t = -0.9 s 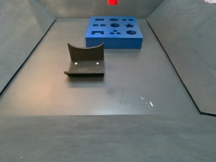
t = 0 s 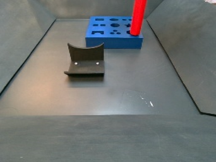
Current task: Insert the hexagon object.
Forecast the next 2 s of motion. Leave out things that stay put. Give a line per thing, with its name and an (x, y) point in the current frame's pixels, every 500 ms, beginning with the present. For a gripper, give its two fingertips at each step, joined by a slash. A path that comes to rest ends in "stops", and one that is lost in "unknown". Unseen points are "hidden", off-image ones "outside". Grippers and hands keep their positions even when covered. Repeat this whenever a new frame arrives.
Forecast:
red hexagonal peg: (138, 16) (136, 16) (134, 15) (135, 16) (134, 19)
robot gripper: outside outside outside (132, 4)/(145, 4) (130, 9)/(142, 10)

